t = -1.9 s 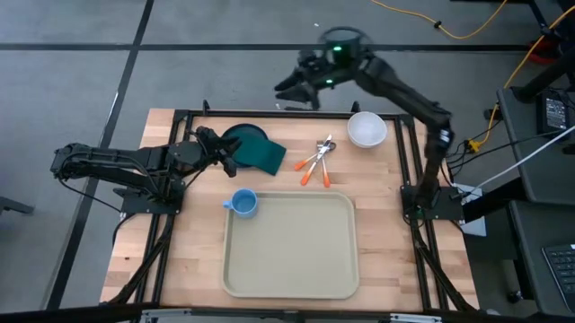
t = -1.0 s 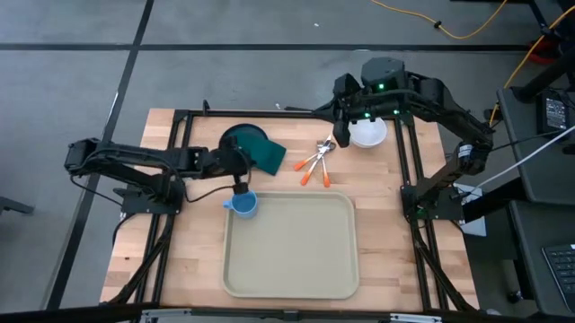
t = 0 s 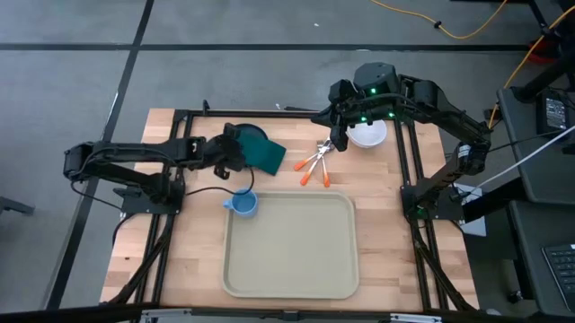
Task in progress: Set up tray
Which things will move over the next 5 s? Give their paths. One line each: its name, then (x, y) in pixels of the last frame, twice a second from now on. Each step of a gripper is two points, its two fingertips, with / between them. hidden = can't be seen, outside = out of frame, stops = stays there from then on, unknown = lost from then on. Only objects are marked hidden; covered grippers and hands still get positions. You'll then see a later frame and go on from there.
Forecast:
robot's left gripper: (244, 147)/(243, 150) (241, 159)/(239, 161) (243, 156)/(242, 160) (252, 130)/(252, 137) (268, 133)/(268, 141) (275, 130)/(274, 142) (278, 137)/(276, 147) (279, 138)/(277, 148) (279, 137)/(277, 147) (276, 140)/(275, 149) (273, 146)/(272, 155)

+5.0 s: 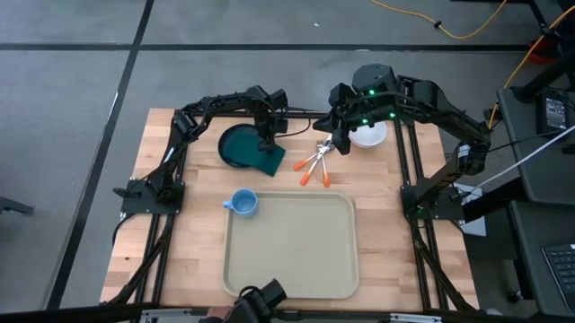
green cloth napkin: (257, 154) (255, 155) (255, 157) (264, 152) (282, 135) (287, 105) (272, 69) (257, 38) (253, 27) (260, 25) (271, 25)
robot's left gripper: (273, 146)/(272, 155) (274, 149)/(272, 158) (272, 154)/(272, 154) (279, 145)/(279, 145) (298, 123)/(298, 123) (289, 88)/(289, 88) (269, 39)/(269, 39) (246, 2)/(246, 2) outside outside outside
robot's right gripper: (313, 128)/(313, 126) (313, 128)/(313, 126) (313, 128)/(313, 126) (313, 128)/(313, 126) (313, 128)/(313, 126) (317, 131)/(317, 129) (307, 120)/(308, 118) (293, 75)/(294, 74) (290, 65)/(297, 53) (282, 56)/(292, 39) (275, 57)/(284, 41)

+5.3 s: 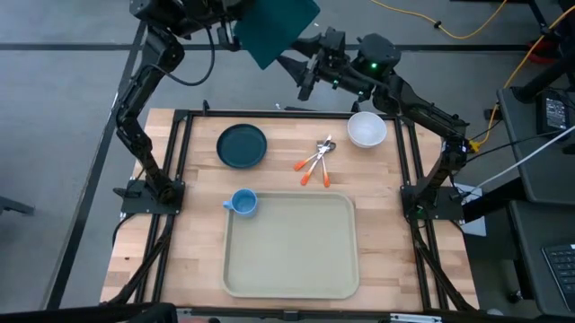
green cloth napkin: (276, 25) (279, 28) (281, 37) (295, 95) (308, 155) (326, 208) (348, 253) (332, 244) (329, 244) (326, 245) (324, 246)
robot's left gripper: outside outside outside outside (229, 2)/(229, 2) (230, 13)/(231, 13) (232, 27)/(232, 27) (235, 10)/(235, 10) (227, 25)/(227, 25) (161, 36)/(161, 36) (153, 46)/(153, 46)
robot's right gripper: (276, 54)/(285, 38) (280, 44)/(287, 32) (283, 41)/(284, 40) (297, 81)/(297, 80) (312, 148)/(313, 148) (328, 204)/(329, 204) (350, 244)/(351, 244) (336, 243)/(336, 243) (335, 243)/(336, 243) (332, 243)/(332, 243) (327, 243)/(327, 243)

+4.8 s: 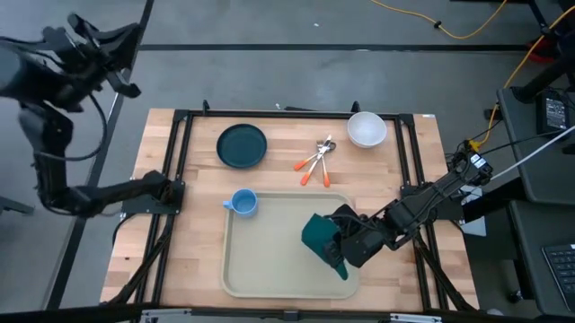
green cloth napkin: (324, 245) (328, 246) (334, 246) (287, 250) (324, 256) (330, 256) (322, 248) (312, 248) (318, 255) (320, 250) (321, 246)
robot's left gripper: (136, 25)/(136, 25) (206, 96)/(206, 96) (230, 126)/(230, 126) (227, 123)/(227, 124) (224, 123)/(224, 123) (221, 127)/(221, 127) (222, 129)/(222, 129) (221, 127)/(221, 127) (218, 122)/(218, 122) stops
robot's right gripper: (328, 244)/(328, 244) (324, 240)/(324, 240) (334, 247)/(334, 246) (303, 248)/(303, 248) (318, 258)/(318, 258) (332, 260)/(332, 260) (324, 250)/(324, 250) (327, 248)/(328, 248) (333, 259)/(334, 259) (333, 252)/(333, 252) (330, 243)/(330, 243)

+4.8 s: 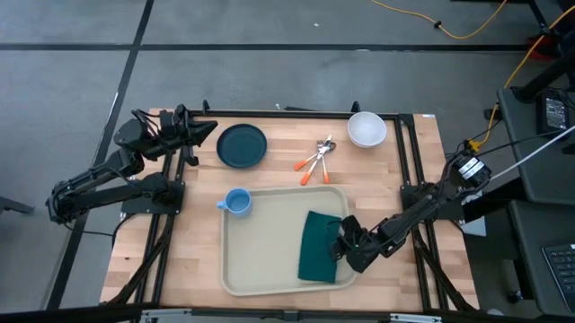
robot's right gripper: (330, 244)/(330, 244) (329, 243)/(332, 242) (328, 243)/(334, 240) (331, 233)/(337, 230) (327, 236)/(332, 233) (317, 233)/(317, 233) (327, 234)/(327, 234) (332, 235)/(332, 235) (332, 236)/(332, 236) (332, 228)/(332, 228) (322, 216)/(324, 213)

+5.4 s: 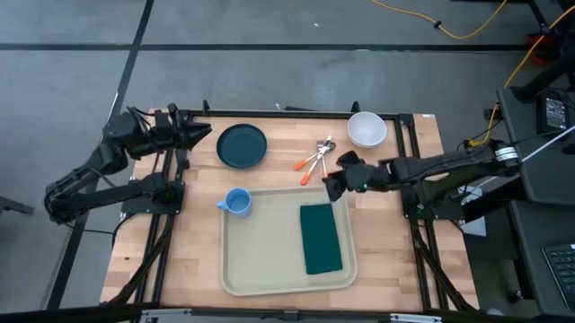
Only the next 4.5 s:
robot's left gripper: (211, 126)/(212, 129) (205, 131)/(207, 138) (206, 129)/(210, 139) (207, 123)/(211, 133) (207, 122)/(211, 132) (207, 122)/(211, 132) (207, 122)/(211, 132) (207, 122)/(211, 132) (203, 117)/(207, 128) (212, 144)/(212, 155)
robot's right gripper: (322, 180)/(328, 176) (321, 165)/(328, 162) (320, 155)/(329, 154) (303, 159)/(311, 158) (292, 144)/(298, 143) (270, 133)/(278, 132) (262, 147)/(270, 147) (261, 145)/(269, 145) (257, 113)/(260, 108) (285, 111)/(288, 105)

